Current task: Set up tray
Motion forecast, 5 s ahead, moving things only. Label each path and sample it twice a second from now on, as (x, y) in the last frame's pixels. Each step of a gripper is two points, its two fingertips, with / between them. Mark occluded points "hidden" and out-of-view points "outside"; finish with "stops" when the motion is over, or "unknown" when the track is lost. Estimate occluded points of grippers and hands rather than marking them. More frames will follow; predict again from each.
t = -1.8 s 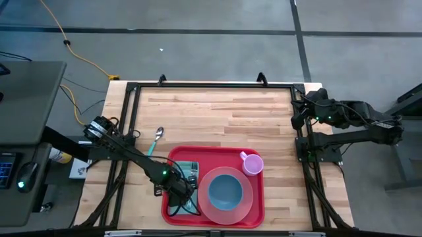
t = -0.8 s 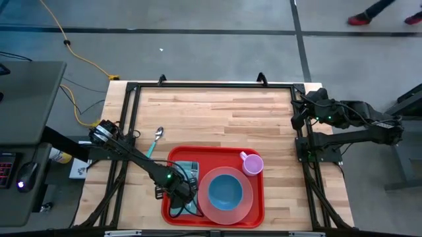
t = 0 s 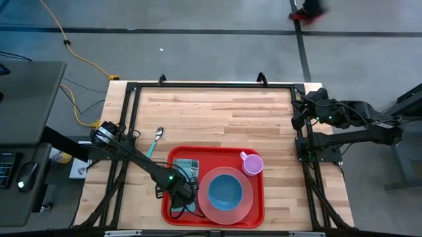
robot's left gripper: (183, 191)/(180, 191) (182, 191)/(179, 192) (178, 196)/(175, 196) (179, 197)/(176, 196) (183, 195)/(180, 194) (184, 196)/(181, 196) (186, 196)/(181, 195) (186, 193)/(179, 193) (187, 187)/(180, 187) (195, 144)/(191, 150) (167, 111)/(171, 117)

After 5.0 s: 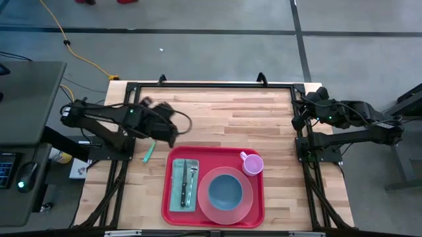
spoon with teal handle: (154, 145) (154, 145) (154, 145) (154, 145) (154, 145) (154, 145) (154, 145) (155, 145) (158, 144) (170, 145) (185, 155)
robot's left gripper: (167, 111)/(171, 117) (145, 123)/(152, 126) (150, 136)/(156, 138) (146, 141)/(155, 145) (145, 146)/(154, 151) (146, 150)/(155, 155) (146, 153)/(155, 156) (149, 153)/(151, 154) (153, 150)/(155, 151) (165, 154)/(167, 155) (181, 164)/(182, 165)

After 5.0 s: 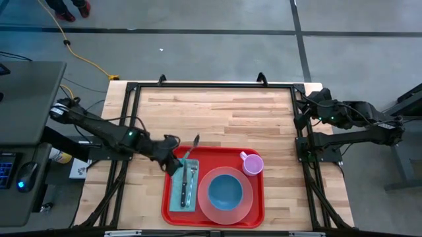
spoon with teal handle: (185, 155) (177, 173) (180, 166) (182, 159) (183, 160) (181, 170) (179, 178) (177, 181) (179, 184) (181, 185) (183, 186)
robot's left gripper: (181, 164)/(182, 165) (175, 184)/(175, 186) (179, 183)/(180, 184) (183, 169)/(186, 170) (171, 170)/(174, 171) (170, 182)/(173, 183) (170, 189)/(173, 190) (171, 190)/(174, 191) (173, 193)/(175, 194) (176, 193)/(181, 196) (176, 191)/(184, 195)
robot's right gripper: (294, 102)/(294, 102) (292, 105)/(292, 105) (290, 107)/(290, 107) (288, 114)/(288, 114) (288, 117)/(288, 117) (292, 118)/(292, 118) stops

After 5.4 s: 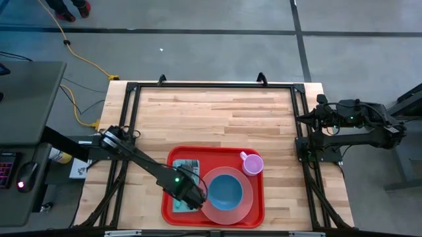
robot's left gripper: (178, 186)/(185, 190) (192, 175)/(192, 175) (203, 165)/(203, 165) (202, 166)/(202, 166) (199, 170)/(199, 170) (196, 169)/(197, 169) (196, 169)/(196, 169) (200, 170)/(200, 170) (195, 168)/(195, 168) (189, 168)/(189, 168) (187, 168)/(187, 168)

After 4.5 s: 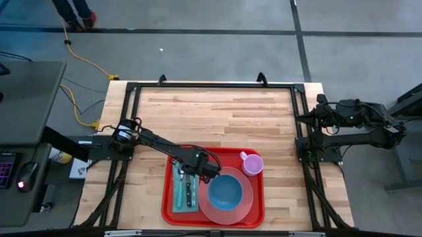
robot's left gripper: (189, 168)/(189, 168) (187, 168)/(187, 168) (184, 167)/(184, 167) (187, 167)/(187, 167) (191, 167)/(191, 167) (202, 157)/(202, 157) (181, 125)/(181, 125) (145, 111)/(145, 111) (143, 115)/(143, 115) (148, 132)/(148, 132) (153, 147)/(153, 147)
robot's right gripper: (294, 119)/(294, 119) (294, 119)/(294, 119) (294, 119)/(294, 119) (294, 119)/(294, 119) (294, 119)/(294, 119) (294, 117)/(294, 117) (309, 110)/(309, 110) (352, 100)/(352, 100) (357, 106)/(357, 106) (336, 111)/(336, 111) (327, 105)/(327, 105)

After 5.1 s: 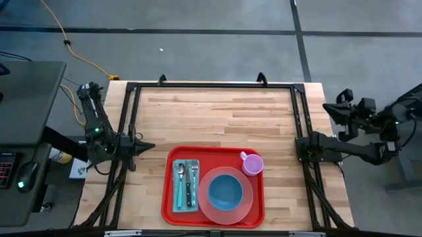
robot's left gripper: (155, 146)/(155, 146) (167, 146)/(167, 146) (170, 139)/(170, 139) (171, 137)/(171, 137) (172, 136)/(172, 136) (173, 134)/(173, 135) (172, 140)/(172, 141) (171, 143)/(171, 144) (172, 140)/(171, 143) stops
robot's right gripper: (323, 106)/(323, 106) (300, 110)/(300, 110) (290, 114)/(290, 114) (280, 118)/(280, 118) (278, 124)/(278, 124) (268, 125)/(268, 125) stops

